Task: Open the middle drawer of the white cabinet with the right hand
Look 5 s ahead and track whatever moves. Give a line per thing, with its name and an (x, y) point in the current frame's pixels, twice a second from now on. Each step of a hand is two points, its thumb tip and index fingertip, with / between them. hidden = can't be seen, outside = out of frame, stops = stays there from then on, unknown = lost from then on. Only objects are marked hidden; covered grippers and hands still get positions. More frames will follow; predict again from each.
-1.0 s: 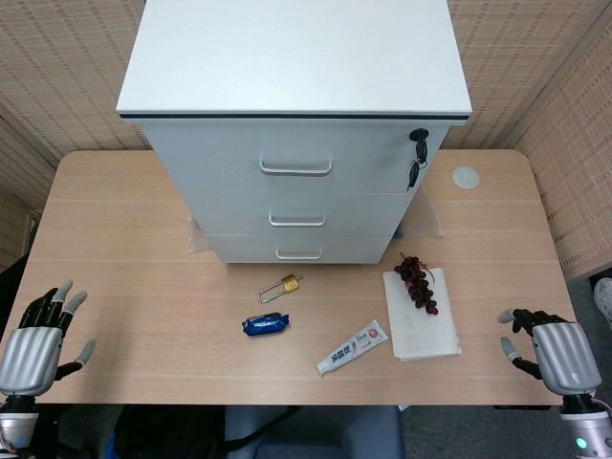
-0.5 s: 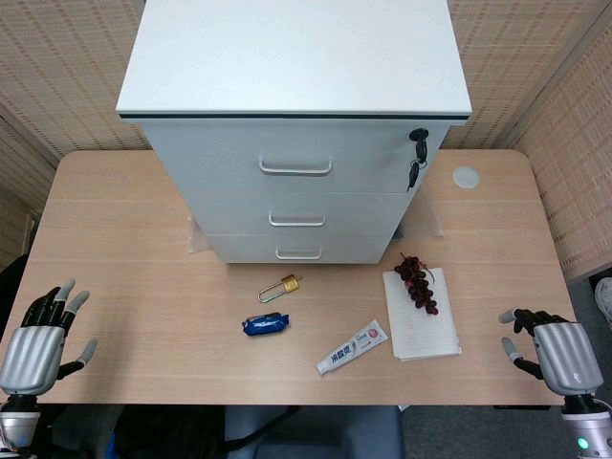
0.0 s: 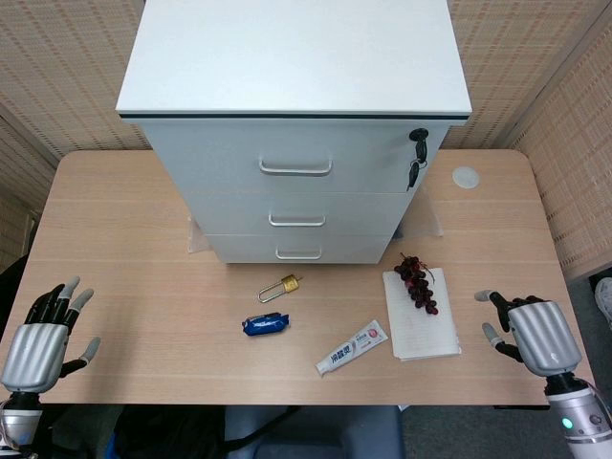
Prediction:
white cabinet's middle drawer: (296, 213) (296, 213) (296, 213) (296, 213) (296, 213) (296, 217) (296, 225) (296, 233) (295, 241) (295, 247) (295, 247)
right robot hand: (485, 325)/(475, 296) (418, 294)/(395, 251) (372, 270)/(344, 228) (343, 256)/(316, 221) (333, 250)/(308, 218) (334, 259)/(306, 227) (335, 274)/(306, 242) (335, 289)/(305, 259) (337, 304)/(304, 275) (343, 318)/(308, 288) (367, 325)/(324, 280)

